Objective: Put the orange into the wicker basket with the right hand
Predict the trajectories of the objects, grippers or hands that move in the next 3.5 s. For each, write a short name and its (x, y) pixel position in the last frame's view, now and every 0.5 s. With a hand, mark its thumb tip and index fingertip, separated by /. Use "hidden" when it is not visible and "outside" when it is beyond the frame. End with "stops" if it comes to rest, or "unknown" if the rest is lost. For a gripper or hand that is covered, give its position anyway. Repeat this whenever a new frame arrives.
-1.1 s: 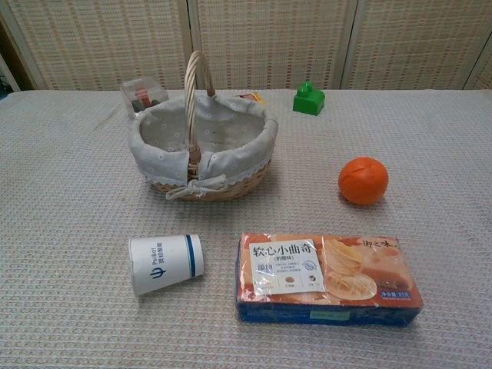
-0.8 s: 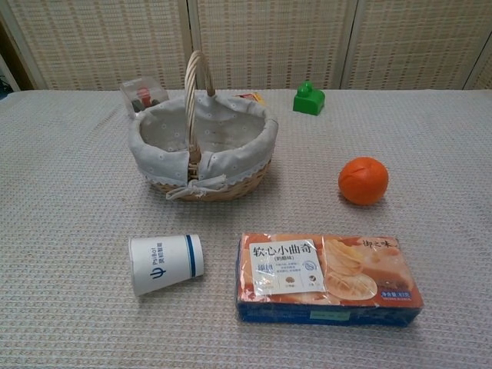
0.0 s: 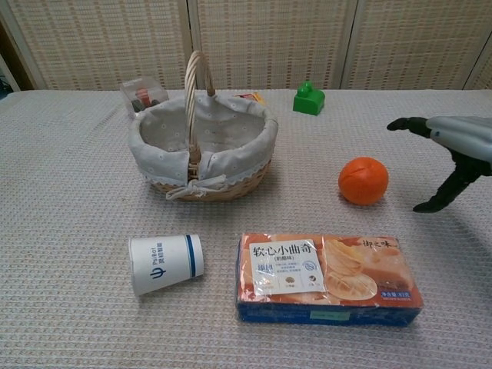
orange: (363, 181) (363, 181) (350, 151) (263, 82) (230, 99) (234, 161) stops
right robot hand: (415, 209)/(388, 128) (345, 211)/(332, 145) (325, 166)/(321, 112) (234, 98)/(235, 48) (204, 118)/(205, 55) (237, 118)/(233, 27) (288, 111)/(275, 13) outside

